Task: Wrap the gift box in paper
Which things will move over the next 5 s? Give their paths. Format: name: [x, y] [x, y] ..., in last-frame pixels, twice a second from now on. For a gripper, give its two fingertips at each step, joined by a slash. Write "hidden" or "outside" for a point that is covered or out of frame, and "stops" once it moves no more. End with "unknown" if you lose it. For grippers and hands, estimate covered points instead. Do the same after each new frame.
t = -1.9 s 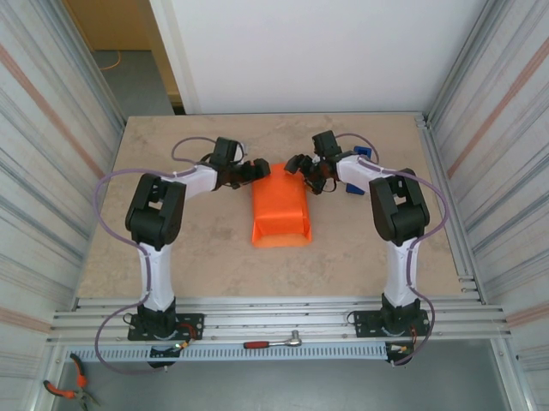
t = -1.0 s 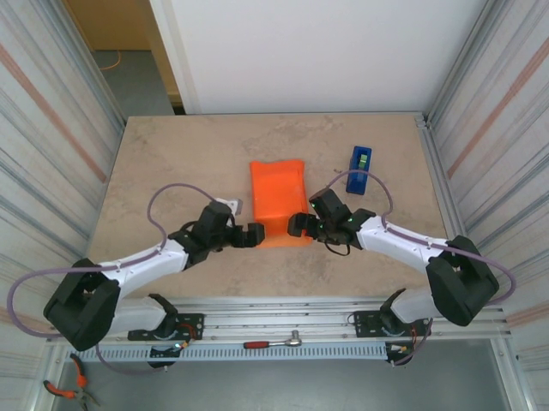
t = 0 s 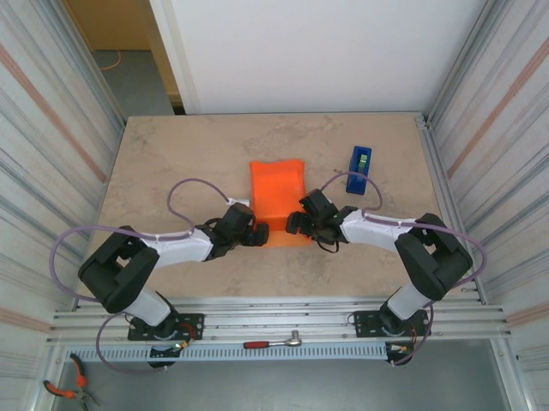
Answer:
robot's left gripper: [235, 227]/[263, 230] [241, 223]/[268, 226] [238, 224]/[266, 228] [238, 225]/[266, 229] [238, 225]/[266, 229] [239, 225]/[267, 229] [239, 225]/[267, 229] [239, 224]/[267, 229] [241, 215]/[268, 215] [244, 227]/[258, 226] [247, 228]/[257, 228]
robot's right gripper: [292, 226]/[318, 232] [292, 226]/[317, 233] [296, 229]/[317, 235] [295, 229]/[305, 232] [294, 231]/[311, 236] [298, 231]/[303, 233] [300, 232]/[301, 233] [295, 226]/[314, 233] [296, 225]/[312, 231] [294, 224]/[309, 230] [298, 224]/[316, 232]

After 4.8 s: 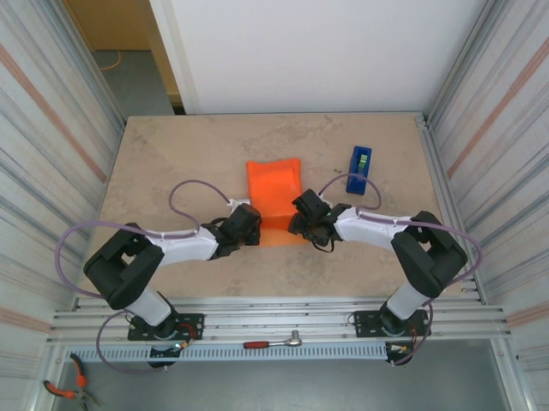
robot's left gripper: [247, 229]/[255, 229] [245, 223]/[262, 224] [255, 198]/[276, 210] [255, 199]/[271, 217] stops
robot's right gripper: [296, 227]/[314, 234] [297, 225]/[315, 232] [298, 224]/[315, 231] [299, 224]/[315, 231] [300, 221]/[316, 229] [302, 229]/[315, 235] [303, 230]/[307, 232] [300, 230]/[309, 233] [310, 229]/[323, 235] [327, 231]/[327, 232] [307, 229]/[308, 229]

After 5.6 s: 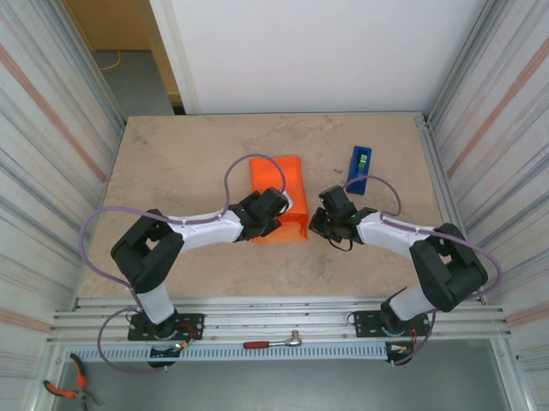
robot's right gripper: [313, 225]/[315, 226] [302, 227]/[316, 233] [300, 226]/[315, 233] [305, 231]/[312, 234] [303, 231]/[314, 236] [306, 234]/[309, 235] [302, 233]/[311, 236] [303, 233]/[313, 237] [308, 226]/[320, 232] [304, 223]/[314, 226] [308, 228]/[310, 229]

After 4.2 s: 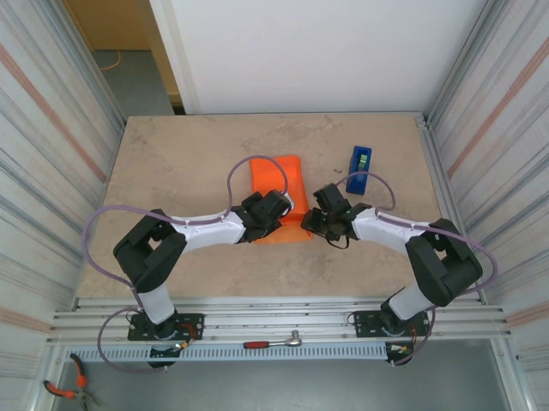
robot's left gripper: [258, 201]/[271, 219] [258, 201]/[271, 219] [258, 201]/[271, 220] [258, 201]/[271, 219] [259, 201]/[271, 220] [259, 202]/[272, 220] [259, 202]/[271, 220] [263, 203]/[275, 223] [252, 183]/[272, 199] [243, 193]/[265, 200] [247, 192]/[268, 200]
robot's right gripper: [306, 224]/[318, 229] [305, 225]/[313, 228] [303, 229]/[314, 232] [308, 235]/[308, 235] [300, 227]/[301, 227] [290, 221]/[290, 221] [284, 221]/[290, 224] [303, 217]/[310, 222] [320, 230]/[320, 230] [299, 222]/[300, 223] [297, 229]/[298, 229]

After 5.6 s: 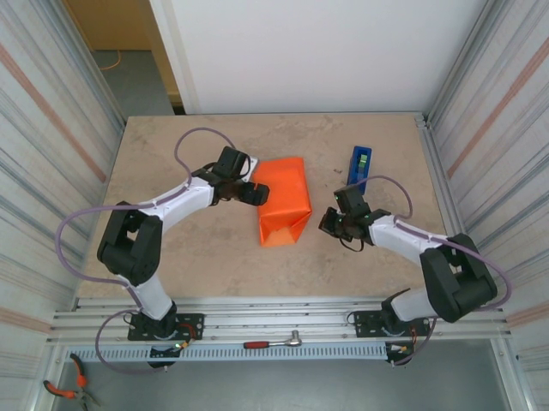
robot's left gripper: [241, 187]/[264, 195] [245, 191]/[267, 199] [224, 194]/[252, 196] [224, 223]/[250, 222] [230, 225]/[254, 225] [238, 231]/[256, 230] [249, 229]/[258, 229] [251, 231]/[259, 231] [243, 229]/[261, 230] [229, 225]/[235, 225] [243, 231]/[246, 231]
robot's right gripper: [323, 225]/[323, 225] [301, 221]/[301, 221] [293, 229]/[293, 229] [292, 225]/[292, 225] [291, 224]/[292, 224] [290, 226]/[290, 227] stops

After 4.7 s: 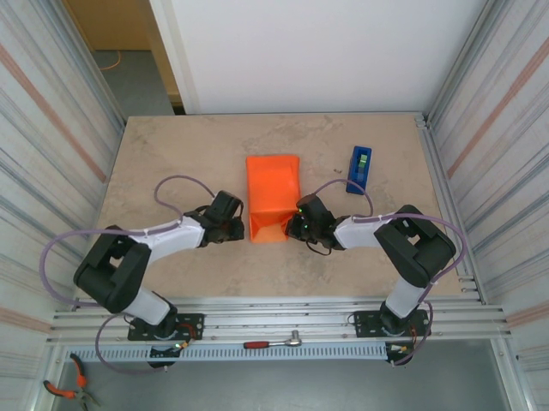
robot's left gripper: [235, 229]/[239, 229] [248, 231]/[251, 231] [259, 225]/[261, 225] [266, 222]/[269, 222] [271, 224]/[274, 224] [268, 210]/[279, 211] [259, 219]/[260, 219] [268, 226]/[269, 226] [272, 226]/[274, 226] [258, 202]/[264, 202] [250, 195]/[262, 195]
robot's right gripper: [288, 228]/[288, 228] [288, 228]/[288, 228] [288, 228]/[288, 228] [288, 228]/[288, 228] [288, 228]/[288, 228] [296, 228]/[297, 228] [304, 230]/[304, 231] [292, 222]/[292, 222] [296, 217]/[297, 217] [295, 220]/[296, 220] [292, 220]/[292, 220]

